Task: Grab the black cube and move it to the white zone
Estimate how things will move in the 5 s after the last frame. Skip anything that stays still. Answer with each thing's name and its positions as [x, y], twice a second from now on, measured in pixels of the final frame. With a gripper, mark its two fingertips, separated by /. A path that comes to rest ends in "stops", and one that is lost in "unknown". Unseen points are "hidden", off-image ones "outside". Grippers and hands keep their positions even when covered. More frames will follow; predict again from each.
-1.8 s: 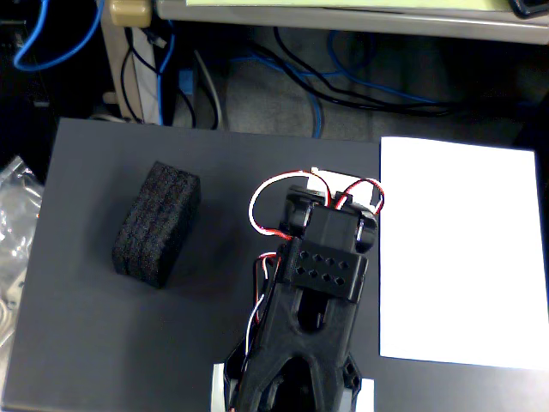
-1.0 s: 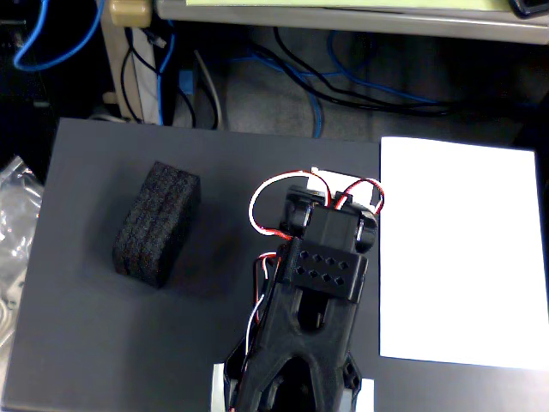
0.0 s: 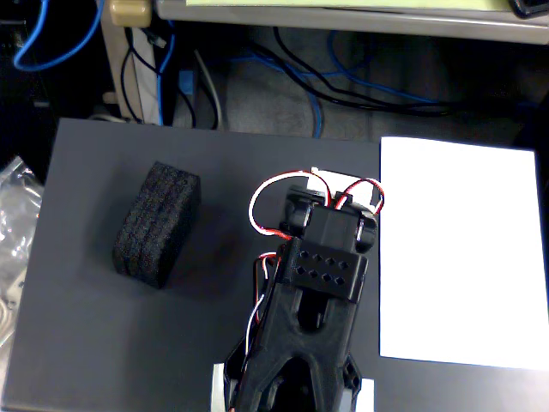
white robot gripper: [331, 218]/[333, 209] [343, 174]/[346, 165] [367, 94]/[370, 84] [334, 94]/[334, 84] [294, 96]/[292, 86] [247, 106]/[249, 98] [204, 126]/[215, 126] [175, 146]/[191, 152] [169, 157]/[186, 164] [160, 166]/[184, 173] [142, 176]/[179, 184]

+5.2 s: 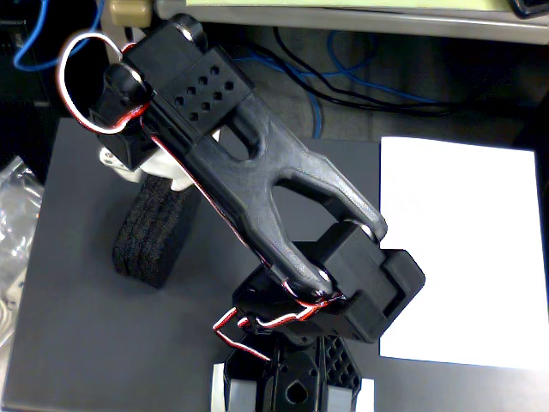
black foam block: [157, 224] [157, 224] [157, 224] [157, 224] [157, 224] [157, 224] [157, 224] [157, 224] [166, 227] [159, 233] [111, 237]
white robot gripper: [136, 180]/[177, 188] [81, 165]/[195, 196] [98, 144]/[222, 184] [84, 158]/[212, 190] [95, 189]/[211, 211] [99, 195]/[213, 218] [103, 201]/[214, 224] [111, 207]/[215, 229] [136, 212]/[214, 228] [141, 213]/[193, 227] [96, 214]/[147, 231]

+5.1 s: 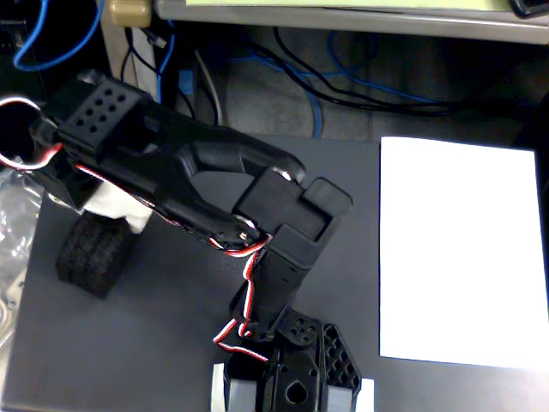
black foam block: [102, 238] [190, 159] [261, 95] hidden [498, 123] [507, 161] [485, 187] [473, 207] [473, 209] [476, 213] [478, 217]
white robot gripper: [87, 215]/[137, 232] [192, 134]/[216, 168] [298, 61]/[296, 110] [408, 42]/[388, 88] [510, 97]/[481, 138] [519, 142]/[488, 182] [503, 171]/[476, 213] [494, 191]/[471, 234] [492, 192]/[470, 237] [486, 158]/[472, 235] [515, 114]/[499, 201]

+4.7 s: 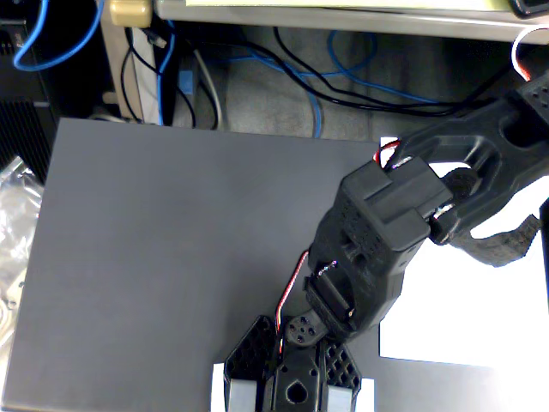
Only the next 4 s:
white robot gripper: [480, 137]/[472, 235] [538, 99]/[517, 179] [507, 56]/[497, 112] [469, 36]/[468, 67] [398, 107]/[400, 112] [354, 126]/[357, 115] [345, 124]/[347, 115] [330, 197]/[331, 187] [323, 228]/[324, 219]

